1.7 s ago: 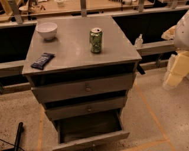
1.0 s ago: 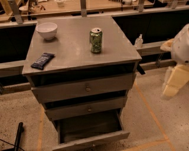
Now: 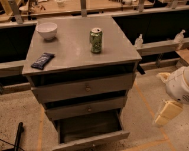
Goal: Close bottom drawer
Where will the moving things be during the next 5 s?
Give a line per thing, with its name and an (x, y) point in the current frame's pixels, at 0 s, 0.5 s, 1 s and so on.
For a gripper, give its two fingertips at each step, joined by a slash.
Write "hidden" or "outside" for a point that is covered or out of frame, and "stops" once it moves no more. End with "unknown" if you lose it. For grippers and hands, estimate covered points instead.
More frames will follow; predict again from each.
robot gripper with yellow fingers: (157, 75)/(155, 125) (152, 87)/(149, 129) (146, 96)/(143, 132) (141, 103)/(136, 134) (136, 111)/(129, 137) (135, 113)/(129, 139) (133, 115)/(127, 139) (130, 116)/(124, 138) (127, 119)/(121, 138) (123, 125)/(118, 143) (118, 130)/(114, 146)

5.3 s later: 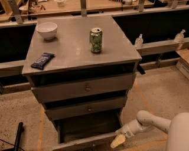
robot gripper with yellow fingers: (116, 132)/(112, 147) (113, 136)/(112, 143) (112, 140)/(112, 142) (113, 143)/(114, 145) (115, 144)/(116, 147) (115, 145)/(116, 147) (114, 145)/(116, 148) (113, 144)/(115, 147) (113, 144)/(114, 146) (111, 141)/(112, 144) (109, 138)/(110, 140)

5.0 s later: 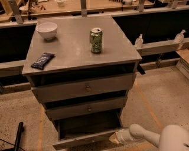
gray wooden drawer: (90, 128) (89, 126) (89, 125) (89, 124) (89, 124) (89, 123) (89, 122) (89, 121) (88, 120) (88, 119) (88, 117)
robot gripper with yellow fingers: (109, 138)/(110, 140) (108, 135)/(109, 137) (107, 133)/(108, 135) (106, 132)/(107, 134) (106, 131)/(107, 133) (105, 130)/(106, 132) (105, 129)/(105, 131) (103, 128)/(104, 130) (102, 128)/(103, 130) (100, 127)/(101, 129) (99, 125)/(99, 127)

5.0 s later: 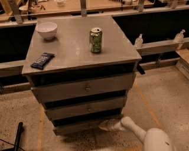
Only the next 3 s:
robot gripper with yellow fingers: (99, 125)/(99, 127) (98, 124)/(99, 126) (98, 123)/(99, 125) (98, 123)/(99, 125) (98, 123)/(99, 125) (101, 124)/(101, 127) (111, 127)/(110, 133)

